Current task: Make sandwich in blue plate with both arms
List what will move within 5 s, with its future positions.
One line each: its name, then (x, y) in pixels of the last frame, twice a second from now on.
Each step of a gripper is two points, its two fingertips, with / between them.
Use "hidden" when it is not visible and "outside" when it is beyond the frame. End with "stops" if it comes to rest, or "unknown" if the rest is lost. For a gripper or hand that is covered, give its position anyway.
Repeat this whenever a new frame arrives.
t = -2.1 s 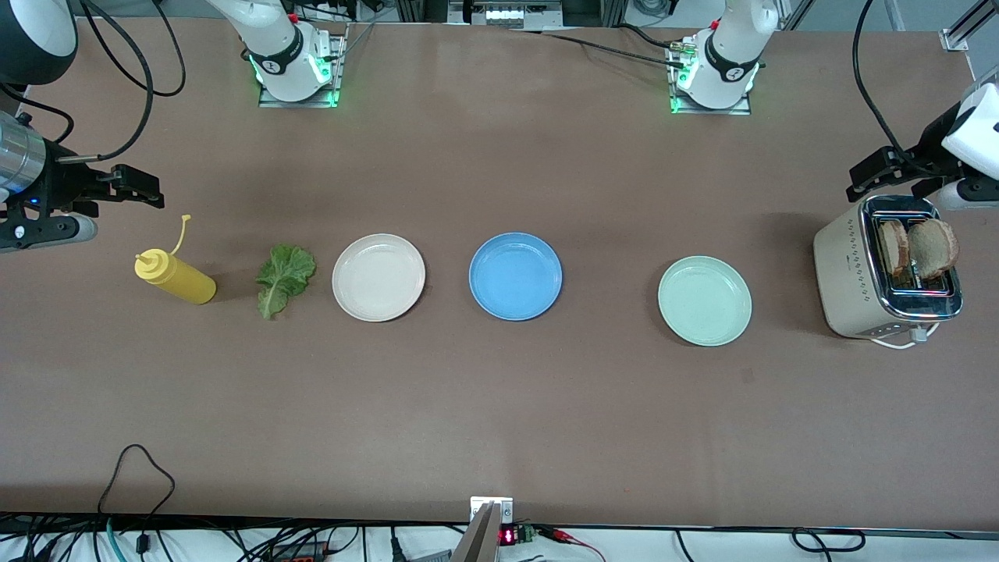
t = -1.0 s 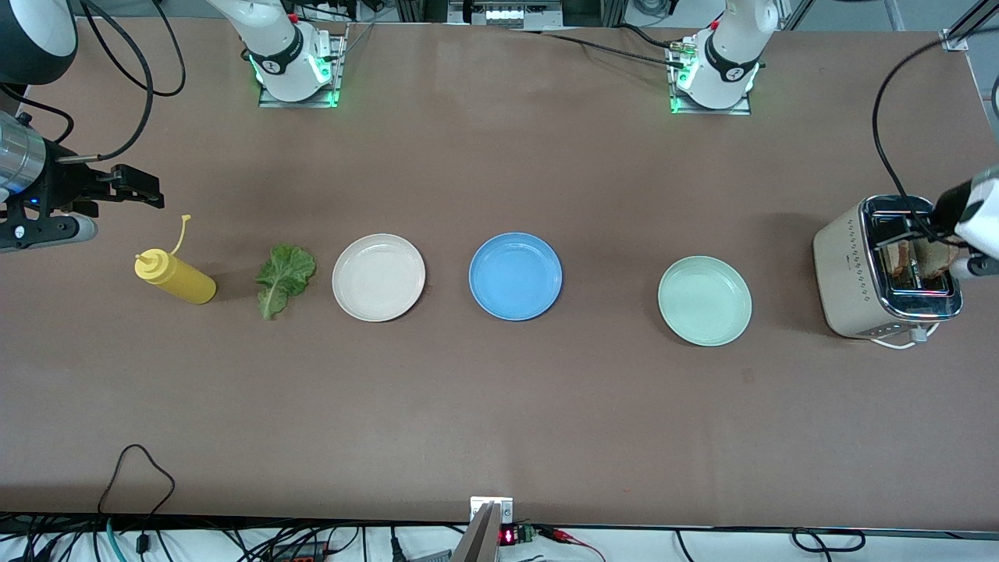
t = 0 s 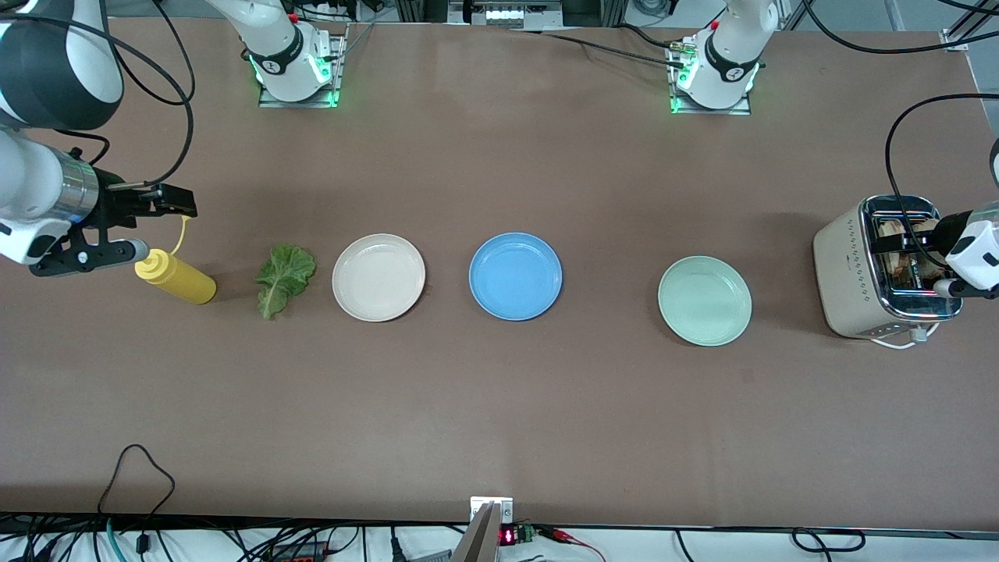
bread slice: (894, 247) (895, 247) (905, 236) (880, 218) (709, 238) (584, 251) (520, 264) (501, 270) (510, 276) (515, 279) (520, 281)
robot's left gripper: (875, 248)/(913, 246) (882, 247)/(896, 246) (902, 236)/(907, 236) (914, 201)/(920, 202) (719, 230)/(723, 232) (595, 244)/(598, 245) (523, 256)/(527, 257) (505, 261)/(508, 262) (513, 275)/(533, 276) (540, 293)/(573, 297) (632, 310)/(676, 321)
robot's right gripper: (135, 221)/(191, 211) (143, 222)/(197, 212) (146, 218)/(199, 208) (156, 223)/(208, 213) (190, 235)/(239, 231) (221, 257)/(266, 257) (239, 276)/(280, 281) (245, 284)/(284, 290) (248, 286)/(287, 292) (263, 291)/(281, 294) (272, 294)/(274, 294)

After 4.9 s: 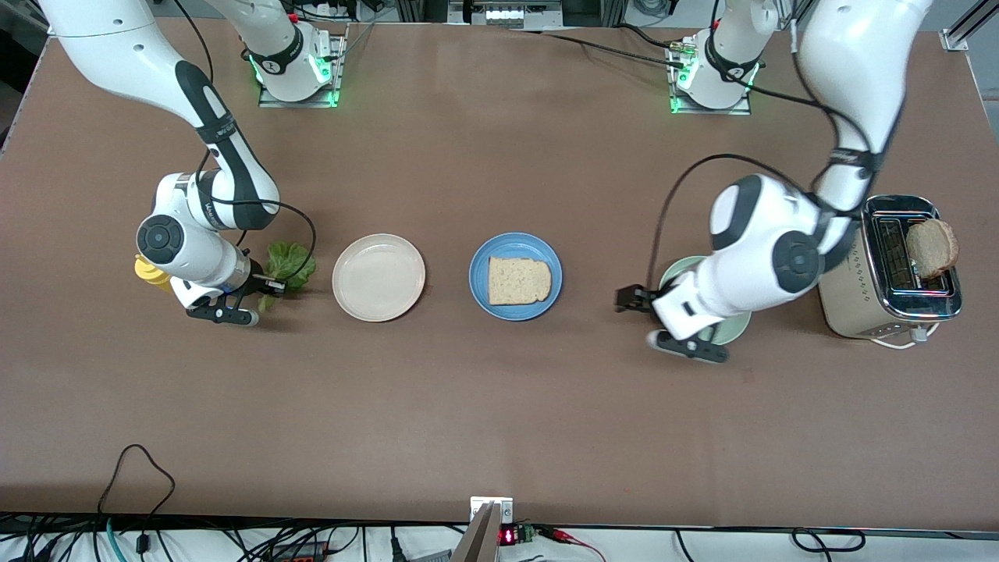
green lettuce leaf: (286, 272) (286, 264) (322, 244) (407, 246) (473, 254) (505, 271) (512, 282) stops
robot's left gripper: (620, 308)/(662, 318) (737, 326)/(790, 332) (850, 282)/(916, 280) (841, 235)/(905, 232) (830, 201)/(893, 198) stops
robot's right gripper: (271, 293)/(275, 294) (263, 286)/(265, 286) (300, 267)/(303, 268) (391, 255)/(393, 256) (450, 267)/(451, 269) (477, 283)/(478, 285) (492, 277)/(496, 287) (475, 270)/(492, 304) (417, 274)/(443, 308) (338, 272)/(376, 295) (257, 262)/(304, 271)

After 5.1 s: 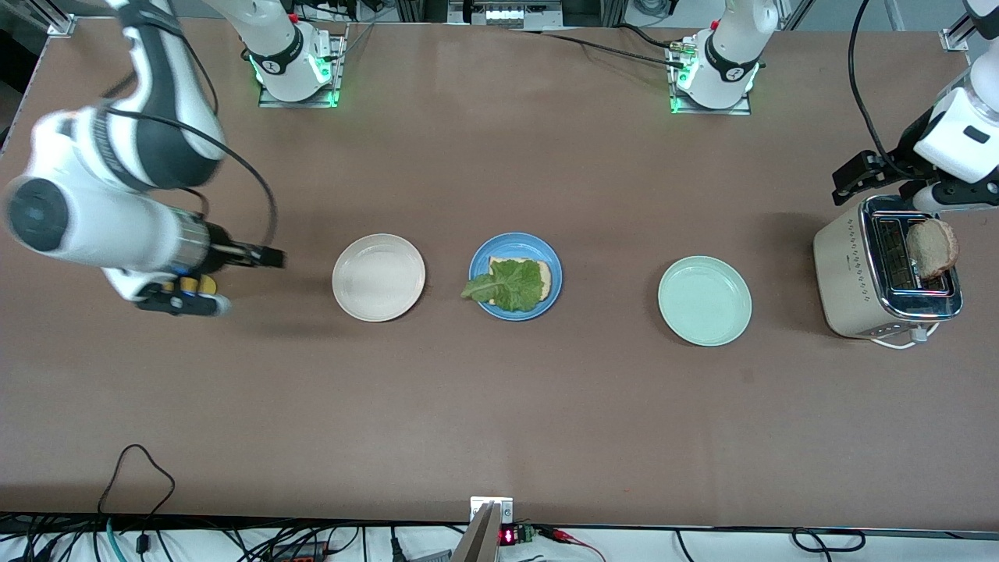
robot's right gripper: (234, 258)/(281, 263) (141, 231)/(189, 217) (95, 240)/(135, 208) (97, 264)/(122, 223) (114, 277)/(133, 235) (132, 284)/(151, 245) (149, 286)/(167, 248) (159, 292)/(177, 254) (173, 298)/(190, 260) (184, 301)/(200, 265) (194, 304)/(205, 279)

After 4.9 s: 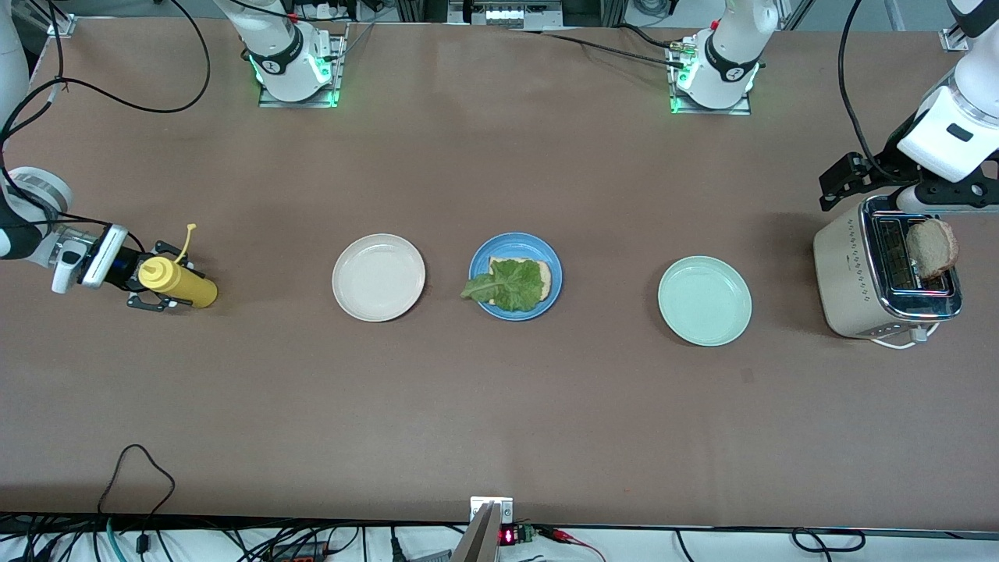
yellow mustard bottle: (178, 283) (188, 305) (198, 306) (269, 296) (318, 275) (368, 255) (411, 233) (413, 240) (410, 248) (350, 262) (260, 269)
robot's right gripper: (193, 303)/(204, 278) (202, 328)/(213, 302) (210, 328)/(222, 300) (266, 314)/(277, 286) (302, 299)/(316, 272) (347, 271)/(360, 246) (392, 248)/(402, 226) (407, 251)/(415, 229) (389, 265)/(401, 242) (335, 280)/(348, 254) (245, 293)/(255, 263)

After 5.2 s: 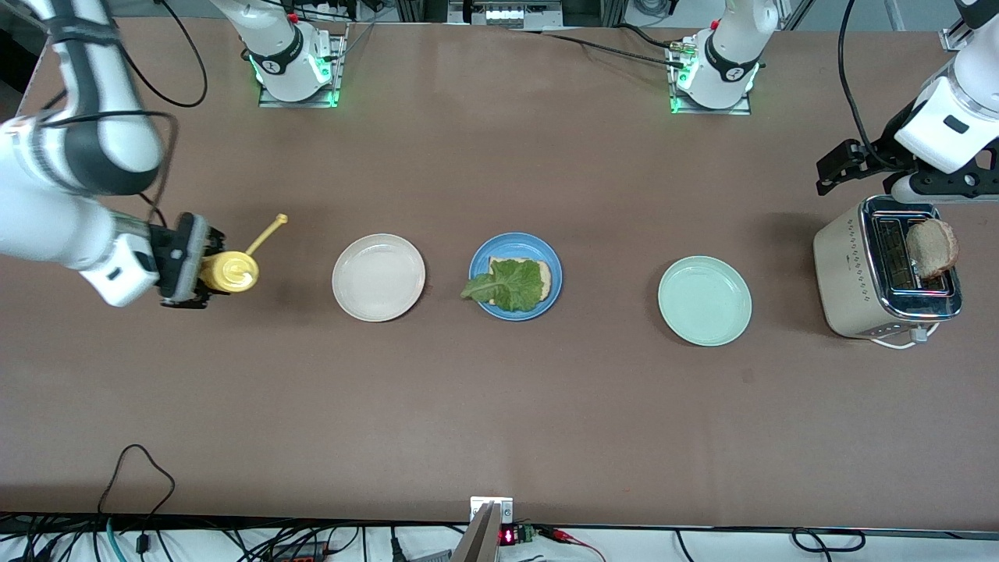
yellow mustard bottle: (229, 272) (202, 265) (175, 258) (175, 259) (173, 258) (168, 259) (162, 261) stops
robot's left gripper: (820, 190)/(882, 189) (819, 189)/(880, 188) (825, 190)/(885, 188) (823, 187)/(883, 186) (822, 187)/(882, 185) (822, 187)/(882, 185) (822, 187)/(882, 185) (822, 187)/(882, 186) (859, 215)/(916, 208) (939, 245)/(989, 239) (935, 247)/(980, 248)
robot's right gripper: (227, 293)/(235, 263) (192, 278)/(195, 250) (194, 277)/(198, 252) (193, 277)/(197, 254) (187, 282)/(194, 247) (177, 285)/(186, 246) (139, 293)/(151, 254) (112, 293)/(125, 253) (52, 292)/(73, 249) (13, 285)/(43, 236) (58, 250)/(105, 205)

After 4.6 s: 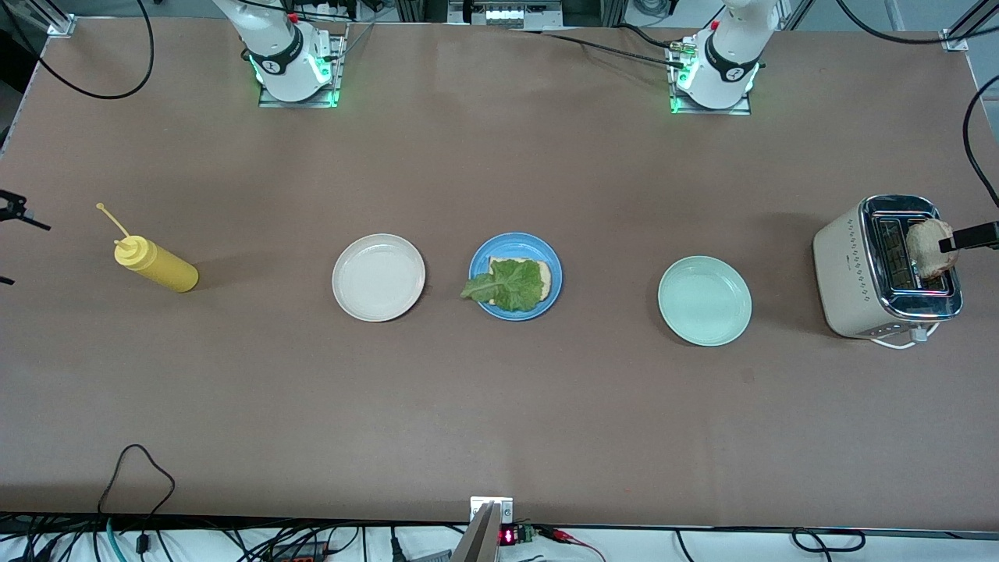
bread slice: (932, 247) (932, 247) (934, 242) (944, 213) (814, 196) (621, 220) (512, 260) (502, 265) (504, 273) (511, 279) (513, 279)
robot's left gripper: (943, 246)/(992, 244) (928, 249)/(969, 250) (924, 250)/(939, 250) (962, 223)/(969, 224) (839, 175)/(846, 177) (607, 210)/(614, 211) (514, 255)/(520, 256) (508, 259)/(513, 260) (513, 270)/(518, 271) (517, 286)/(543, 287) (514, 284)/(552, 290)
robot's right gripper: (14, 279)/(48, 229) (77, 241)/(129, 201) (115, 216)/(174, 195) (77, 214)/(138, 199) (96, 215)/(156, 203) (111, 213)/(173, 205) (104, 211)/(166, 206) (105, 202)/(167, 198) stops

